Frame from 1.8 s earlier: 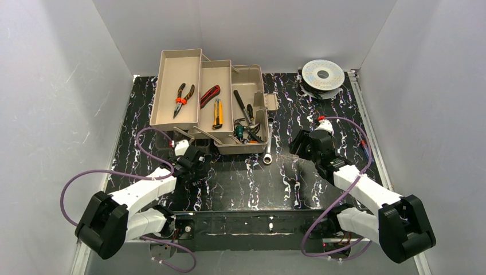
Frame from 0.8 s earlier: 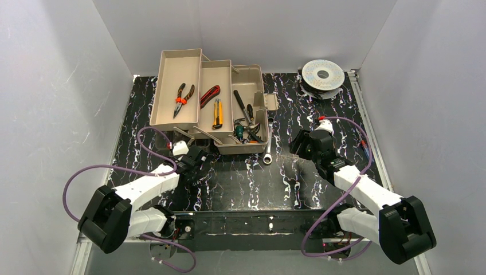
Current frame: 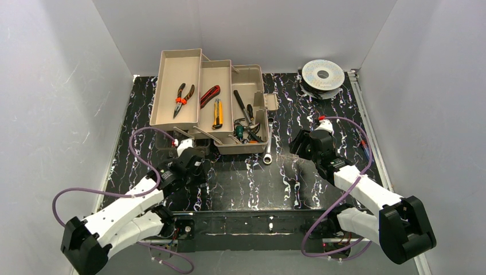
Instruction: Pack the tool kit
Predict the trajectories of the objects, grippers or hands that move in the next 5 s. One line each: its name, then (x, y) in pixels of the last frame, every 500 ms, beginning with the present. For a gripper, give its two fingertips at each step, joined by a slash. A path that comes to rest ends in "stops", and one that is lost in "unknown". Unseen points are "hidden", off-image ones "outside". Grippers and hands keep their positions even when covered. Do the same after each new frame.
robot's left gripper: (199, 178)/(205, 176) (216, 165)/(222, 165) (217, 125)/(224, 125) (178, 94)/(185, 93) (176, 86)/(182, 83) (171, 87)/(191, 79) (161, 93)/(184, 84) (179, 126)/(203, 122) (232, 145)/(252, 157) (241, 151)/(257, 166) (239, 156)/(254, 171)
robot's right gripper: (290, 144)/(302, 147) (291, 144)/(302, 147) (291, 144)/(302, 147) (291, 144)/(302, 147) (291, 144)/(302, 147) (291, 145)/(302, 148) (289, 144)/(301, 147) (286, 148)/(296, 151) (312, 131)/(324, 137) (361, 139)/(373, 152) (371, 141)/(371, 141)

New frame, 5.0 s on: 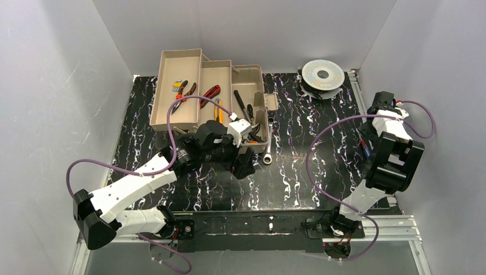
blue and red screwdriver: (364, 144) (363, 143) (350, 154) (337, 166) (331, 171) (329, 172) (328, 172) (328, 143) (283, 102) (258, 103) (254, 121)
robot's left gripper: (239, 156)/(255, 171) (240, 156)/(255, 172) (240, 157)/(255, 172) (236, 157)/(252, 172) (225, 156)/(241, 173) (217, 155)/(235, 171) (214, 153)/(233, 169) (207, 149)/(227, 164) (184, 139)/(209, 149) (177, 137)/(204, 145) (175, 136)/(201, 143)
robot's right gripper: (366, 138)/(374, 145) (369, 142)/(369, 142) (353, 150)/(353, 150) (334, 132)/(350, 141) (333, 152)/(336, 172) (339, 172)/(335, 188) (336, 178)/(336, 178) (334, 124)/(334, 125) (266, 83)/(267, 84) (247, 96)/(260, 99) (265, 111)/(279, 112)

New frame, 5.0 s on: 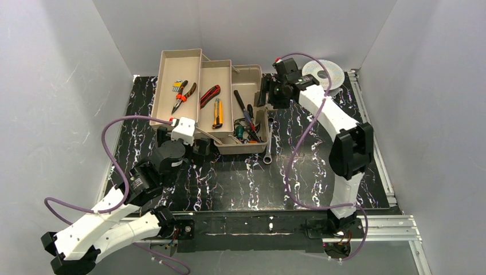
beige toolbox with translucent lid: (212, 103) (212, 103) (212, 103) (212, 103) (212, 103) (212, 103) (213, 102) (215, 100) (218, 97) (225, 95) (236, 99)
hex key set in yellow holder: (178, 86) (178, 86) (178, 86) (178, 86) (178, 86) (178, 86) (181, 85) (192, 81) hidden hidden hidden
orange and black pliers: (183, 97) (183, 97) (184, 97) (184, 97) (184, 97) (184, 97) (188, 96) (200, 93) hidden hidden (241, 101)
robot's left gripper: (175, 137)/(202, 144) (180, 136)/(206, 143) (143, 118)/(167, 108) (137, 123)/(146, 103) (151, 129)/(156, 115) (158, 130)/(162, 127) (156, 128)/(157, 128) (153, 117)/(154, 116) (164, 97)/(165, 98) (191, 84)/(192, 85) (221, 79)/(230, 88)
robot's right gripper: (258, 105)/(272, 107) (264, 128)/(276, 129) (267, 128)/(268, 128) (267, 127)/(267, 127) (266, 127)/(267, 127) (265, 126)/(266, 126) (265, 126)/(266, 126) (265, 125)/(266, 125) (265, 125)/(265, 125) (266, 132)/(277, 132) (283, 128)/(295, 132)

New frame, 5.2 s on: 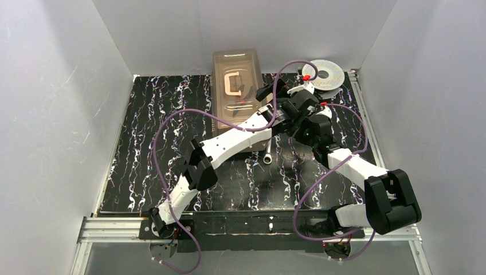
robot's left gripper: (257, 90)/(273, 104) (236, 89)/(261, 91) (208, 102)/(229, 95) (207, 114)/(226, 108) (198, 88)/(218, 81) (211, 89)/(228, 81) (212, 89)/(228, 81) (212, 91)/(228, 83) stops
robot's right gripper: (287, 127)/(298, 133) (282, 129)/(293, 134) (273, 130)/(281, 133) (260, 136)/(268, 136) (285, 114)/(291, 117) (278, 113)/(278, 113) (262, 104)/(262, 104) (265, 107)/(265, 107) (260, 107)/(260, 107) (261, 105)/(261, 105) (267, 102)/(267, 102)

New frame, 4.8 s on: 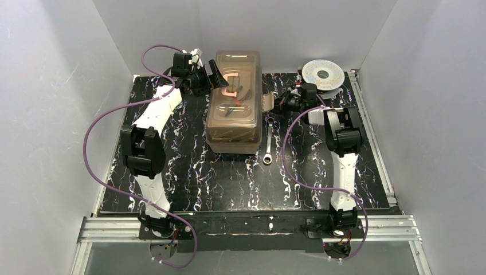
robot's left gripper: (212, 92)/(228, 84) (212, 93)/(228, 86) (212, 93)/(228, 86) (212, 94)/(228, 87) (212, 94)/(228, 87) (213, 95)/(228, 87) (210, 94)/(225, 86) (208, 95)/(225, 88) (161, 105)/(183, 94) (161, 134)/(182, 127) (169, 132)/(191, 132)
robot's right gripper: (262, 106)/(262, 106) (266, 99)/(266, 99) (262, 96)/(262, 96) (265, 89)/(265, 89) (291, 94)/(291, 94) (290, 100)/(290, 100) (257, 106)/(257, 106) (269, 99)/(269, 99) (297, 100)/(303, 102) (302, 124)/(319, 121) (311, 132)/(328, 131)

